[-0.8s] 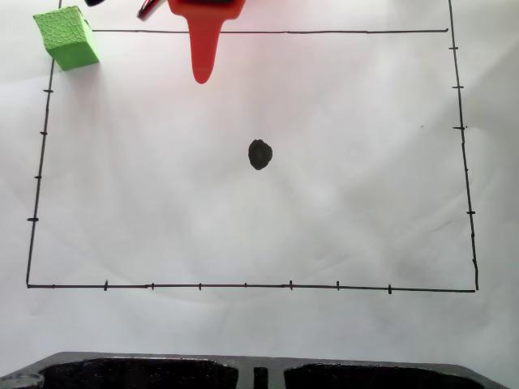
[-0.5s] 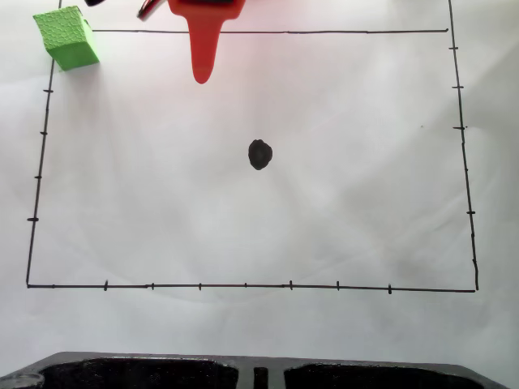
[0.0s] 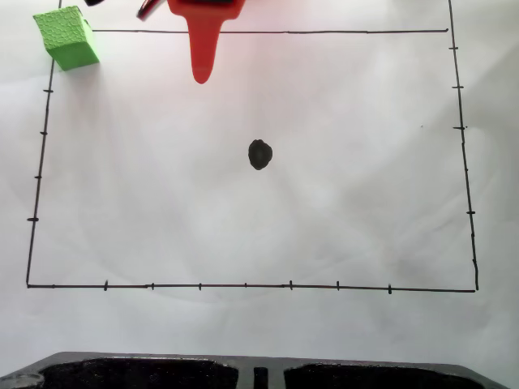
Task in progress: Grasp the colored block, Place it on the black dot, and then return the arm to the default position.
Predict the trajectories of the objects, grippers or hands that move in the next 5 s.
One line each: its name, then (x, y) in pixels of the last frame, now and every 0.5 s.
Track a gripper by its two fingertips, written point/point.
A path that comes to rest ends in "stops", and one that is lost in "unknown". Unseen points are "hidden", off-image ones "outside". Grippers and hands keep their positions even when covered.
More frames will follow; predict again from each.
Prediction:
green foam block: (66, 38) (66, 38) (66, 38) (66, 38) (66, 38) (66, 38) (66, 38) (66, 38) (66, 37) (62, 33) (99, 53)
orange robot gripper: (201, 82)/(203, 76) (177, 81)/(179, 75) (124, 42)/(125, 37) (79, 9)/(79, 3) (72, 18)/(68, 3) (73, 42)/(61, 6) (74, 63)/(57, 10) (82, 76)/(62, 20) (81, 75)/(65, 26) (71, 60)/(62, 21) (105, 77)/(96, 39)

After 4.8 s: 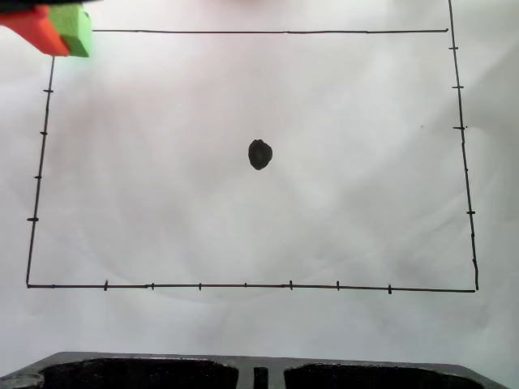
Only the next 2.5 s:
green foam block: (59, 29) (157, 88) (236, 135) hidden hidden (259, 148)
orange robot gripper: (66, 55)/(58, 17) (163, 109)/(153, 72) (246, 155)/(235, 120) (268, 173)/(259, 133) (269, 191)/(255, 132) (272, 189)/(255, 122)

